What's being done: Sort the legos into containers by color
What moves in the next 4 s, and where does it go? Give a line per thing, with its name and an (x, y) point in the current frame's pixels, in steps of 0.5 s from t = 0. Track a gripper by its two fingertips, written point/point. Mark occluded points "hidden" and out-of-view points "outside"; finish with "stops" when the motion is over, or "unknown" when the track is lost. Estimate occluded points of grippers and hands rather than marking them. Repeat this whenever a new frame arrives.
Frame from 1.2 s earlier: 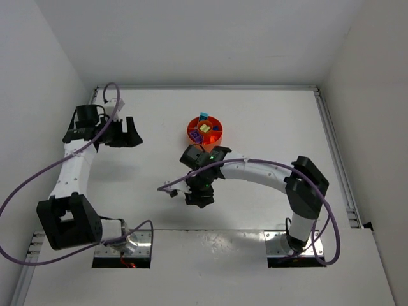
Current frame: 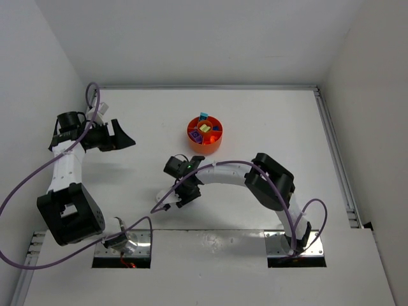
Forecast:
left gripper: (135, 144)/(135, 142) (134, 145)/(135, 143) (145, 147)/(146, 145) (148, 145)/(149, 143) stops
right gripper: (177, 203)/(181, 207) (184, 200)/(186, 201) (211, 136)/(209, 134) (221, 123)/(219, 122) (217, 130)/(215, 128) (216, 133)/(214, 131) (214, 136)/(211, 135) stops

